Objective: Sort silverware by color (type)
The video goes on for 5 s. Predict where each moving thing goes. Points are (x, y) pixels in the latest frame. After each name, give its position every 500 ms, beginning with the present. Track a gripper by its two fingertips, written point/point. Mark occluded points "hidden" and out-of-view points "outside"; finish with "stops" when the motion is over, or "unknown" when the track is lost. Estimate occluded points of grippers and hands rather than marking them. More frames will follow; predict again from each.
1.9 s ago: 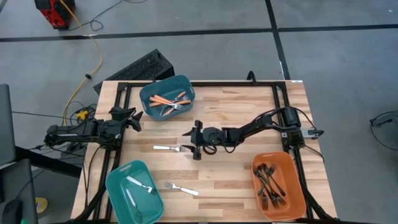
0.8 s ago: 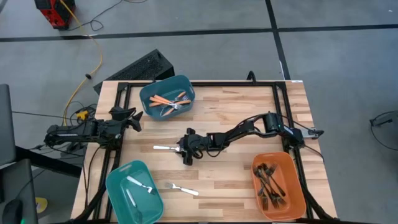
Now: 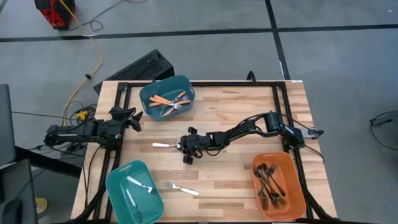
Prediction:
white-handled fork: (168, 146) (168, 146) (174, 146) stops
right gripper: (177, 145)/(177, 149) (177, 146)/(177, 149) (181, 146)/(181, 149) (190, 145)/(191, 150) (190, 145)/(194, 152) (188, 145)/(193, 153) (187, 145)/(192, 152) (187, 145)/(190, 151) (187, 146)/(189, 151) stops

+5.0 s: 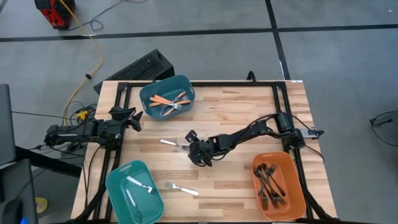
white-handled fork: (175, 144) (173, 142) (164, 143) (154, 148) (148, 160) (142, 172) (142, 166) (144, 162) (147, 167) (147, 167) (135, 177)
right gripper: (187, 147)/(188, 149) (184, 146)/(184, 148) (177, 148)/(177, 150) (169, 154)/(169, 156) (165, 165)/(165, 166) (160, 175)/(160, 177) (159, 171)/(159, 173) (160, 170)/(160, 172) (162, 178)/(162, 180) (161, 177)/(161, 179) (151, 186)/(151, 188)

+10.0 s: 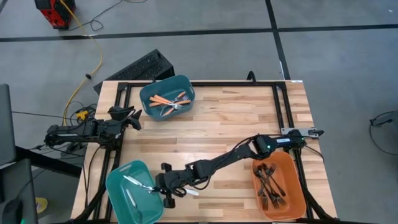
left gripper: (134, 106)/(142, 110) (134, 106)/(142, 110) (134, 106)/(142, 110) (134, 106)/(142, 110) (134, 106)/(142, 110) (134, 106)/(142, 110) (139, 105)/(145, 110) (143, 106)/(148, 112) stops
right gripper: (152, 188)/(152, 190) (151, 189)/(151, 191) (149, 187)/(148, 193) (151, 177)/(152, 184) (163, 161)/(166, 170) (188, 139)/(191, 149) (197, 142)/(199, 152) (205, 148)/(208, 158) (215, 144)/(219, 156) (242, 121)/(243, 128) (242, 119)/(243, 126)

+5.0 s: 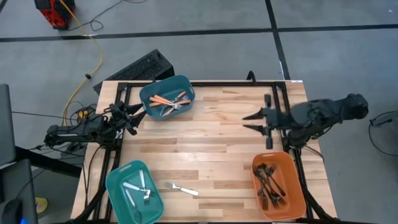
right gripper: (242, 119)/(243, 126) (242, 116)/(242, 122) (242, 114)/(242, 120) (242, 120)/(243, 125) (243, 121)/(244, 126) (232, 122)/(232, 127) (206, 134)/(206, 142) (193, 161)/(194, 172) (186, 179)/(187, 190) (184, 186)/(184, 192) (185, 186)/(185, 190)

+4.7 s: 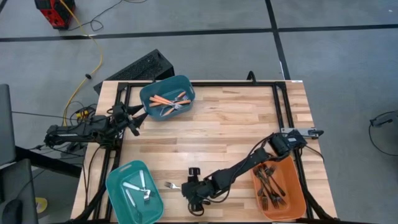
white-handled fork: (181, 189) (181, 186) (181, 184) (180, 177) (178, 169) (177, 165) stops
right gripper: (185, 187)/(185, 192) (184, 185)/(184, 188) (184, 182)/(184, 185) (184, 176)/(184, 178) (183, 168)/(183, 171) (181, 164)/(181, 169) (177, 160)/(176, 168) (173, 159)/(172, 167) (174, 159)/(172, 167) (174, 160)/(173, 165) (172, 160)/(171, 163)

